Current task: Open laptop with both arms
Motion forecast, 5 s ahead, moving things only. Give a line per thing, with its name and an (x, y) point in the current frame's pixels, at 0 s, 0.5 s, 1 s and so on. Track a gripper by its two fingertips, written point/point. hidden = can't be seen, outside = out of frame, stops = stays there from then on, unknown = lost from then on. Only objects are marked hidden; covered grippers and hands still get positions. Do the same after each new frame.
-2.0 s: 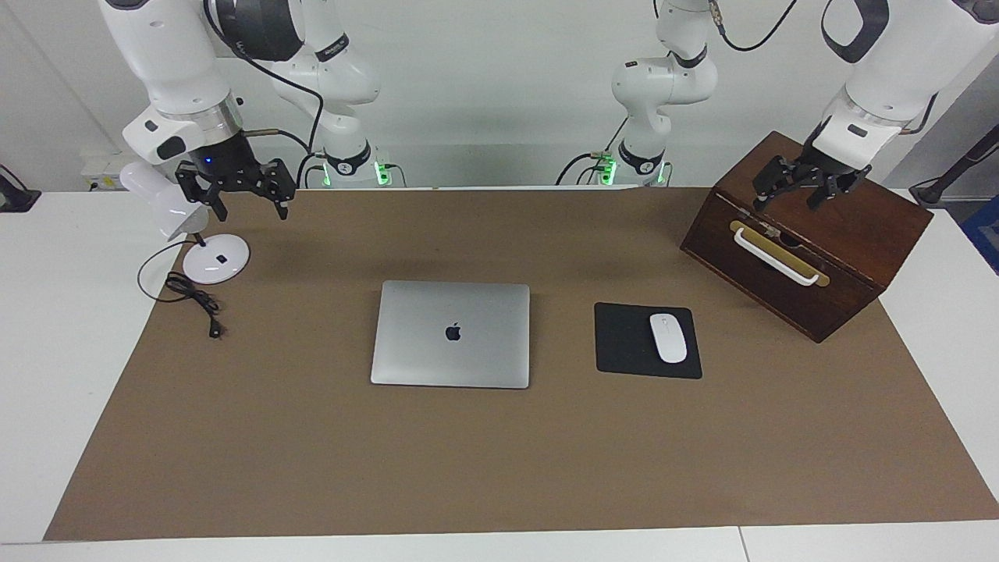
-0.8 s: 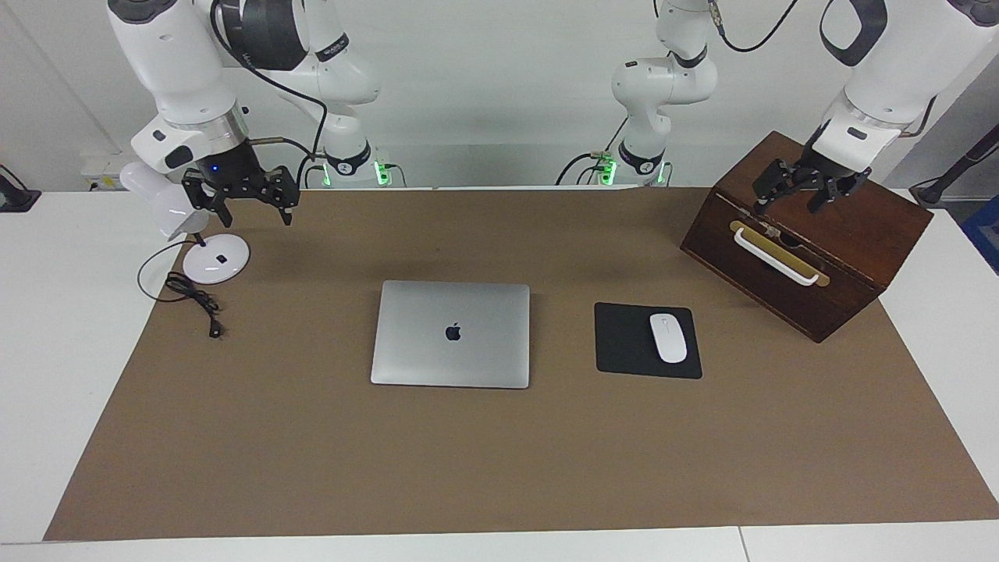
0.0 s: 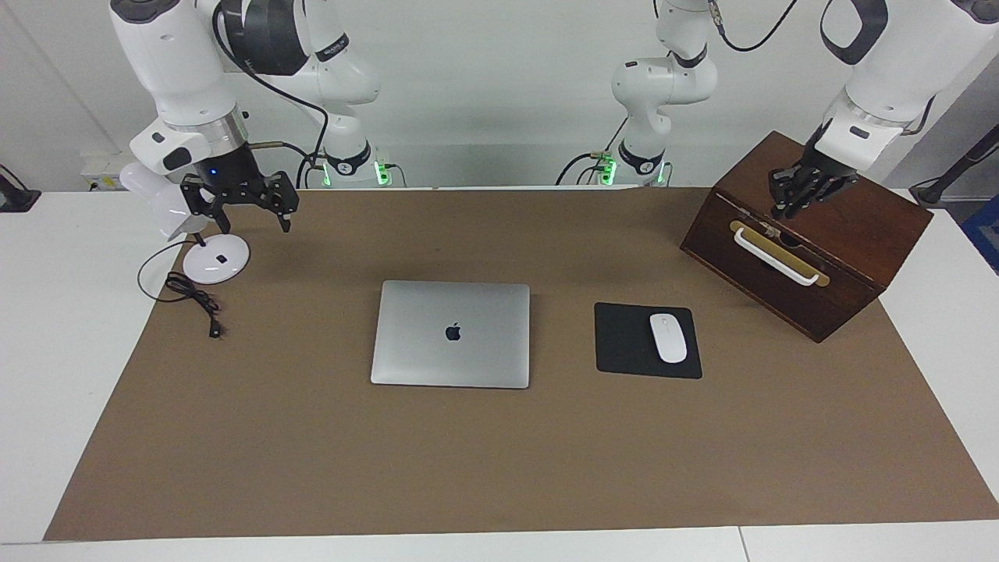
robot's left gripper: (776, 215)/(789, 214) (779, 228)/(780, 228) (737, 253)/(738, 253) (684, 259)/(684, 259) (630, 261)/(631, 261) (595, 267)/(596, 267) (559, 276)/(559, 276) (540, 274)/(540, 274) (530, 282)/(530, 282) (524, 290)/(524, 290) (518, 298)/(519, 299)
robot's right gripper: (229, 229)/(285, 228) (250, 290)/(301, 286) (320, 313)/(358, 308) (360, 307)/(392, 303) (393, 296)/(422, 292) (423, 282)/(449, 277) (434, 276)/(462, 272) (434, 276)/(461, 272) (440, 272)/(466, 269) (439, 275)/(465, 274) (438, 279)/(465, 278)

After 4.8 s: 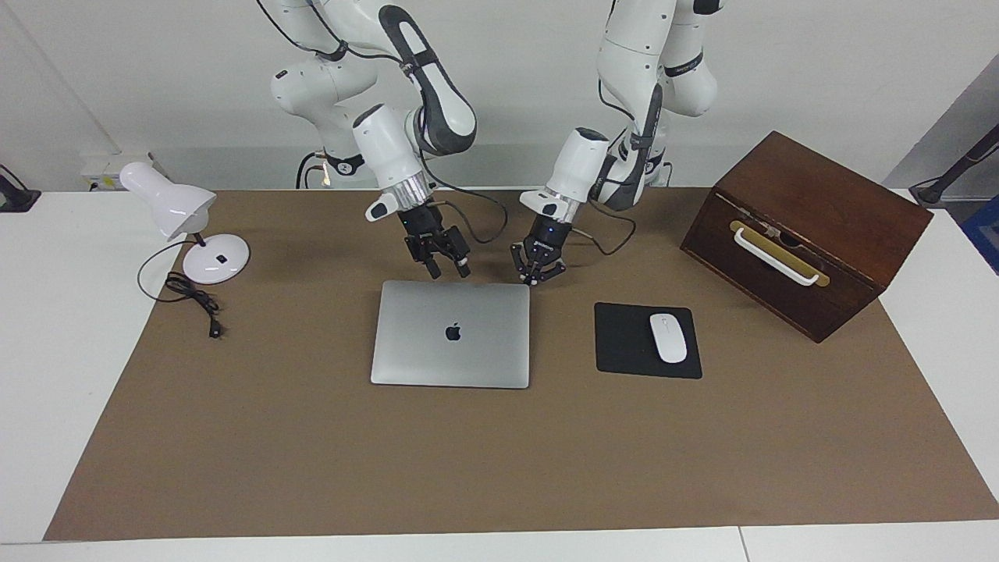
robot's right gripper: (438, 278)/(465, 278) (438, 279)/(465, 278) (438, 280)/(465, 280) (440, 282)/(467, 282) (439, 283)/(466, 283) (445, 285)/(472, 283) (450, 289)/(477, 287) (453, 293)/(480, 290) (461, 299)/(488, 296) (465, 303)/(494, 298) (452, 319)/(486, 315)

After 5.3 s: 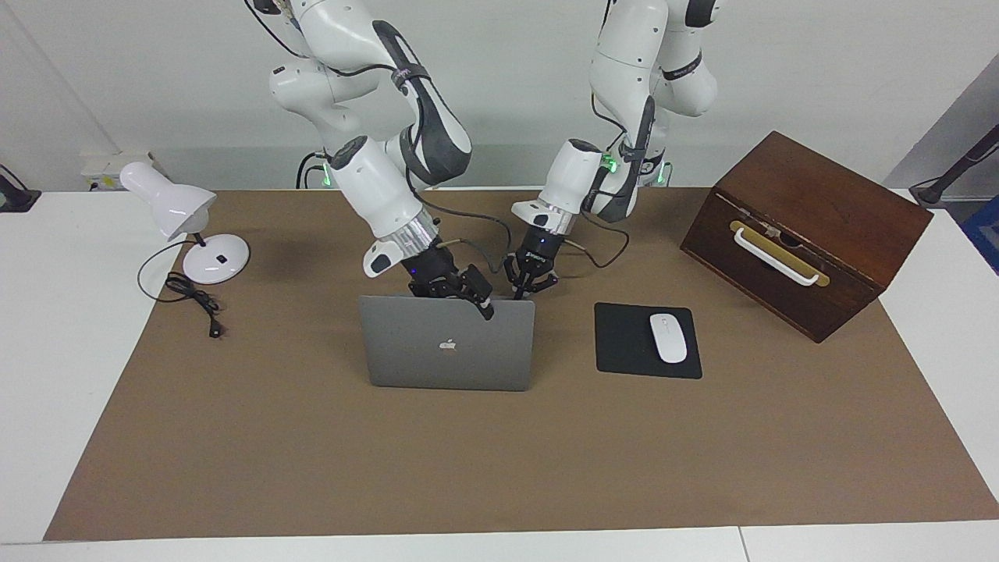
robot's left gripper: (514, 305)/(514, 306) (514, 305)/(514, 306) (514, 305)/(514, 306) (514, 305)/(514, 306) (514, 305)/(514, 306) (514, 306)/(514, 306) (514, 306)/(515, 306) (517, 311)/(517, 311) (521, 316)/(521, 316) (520, 305)/(521, 305) (541, 280)/(542, 280)
robot's right gripper: (452, 321)/(487, 317) (444, 322)/(482, 320) (420, 331)/(462, 329) (404, 338)/(449, 337) (393, 344)/(439, 343) (379, 343)/(427, 341) (347, 334)/(398, 331) (297, 324)/(352, 317) (240, 309)/(299, 302) (223, 268)/(282, 263) (210, 247)/(266, 246)

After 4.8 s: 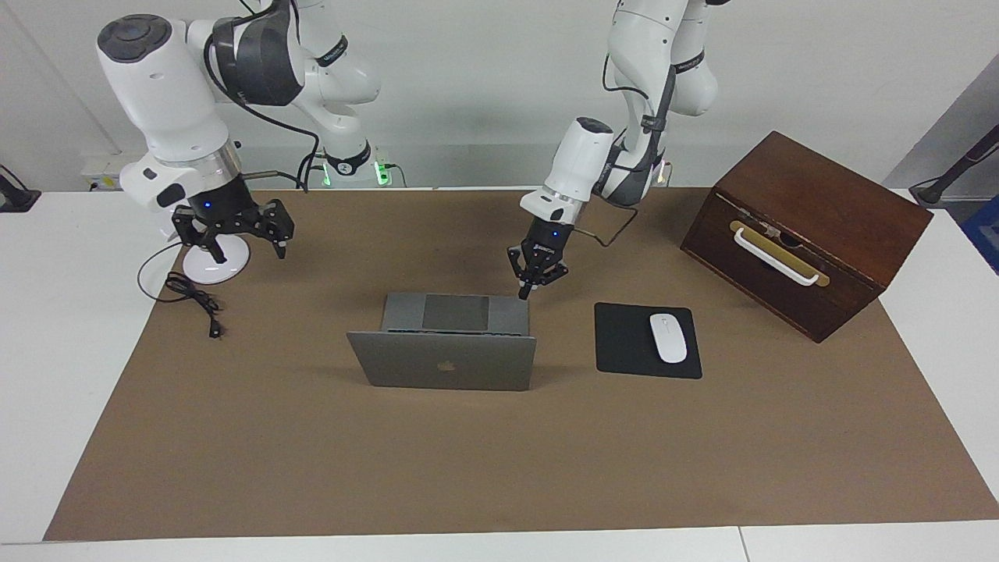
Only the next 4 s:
robot's left gripper: (527, 292)/(528, 292) (564, 265)/(564, 265) (625, 245)/(626, 245) (685, 228)/(723, 231) (760, 217)/(806, 215) (786, 215)/(832, 212) (756, 223)/(804, 221) (758, 219)/(807, 217) (763, 217)/(812, 213)
robot's right gripper: (217, 253)/(273, 250) (207, 242)/(264, 241) (204, 239)/(261, 239) (198, 224)/(256, 224) (198, 224)/(257, 224) (201, 226)/(259, 226) stops

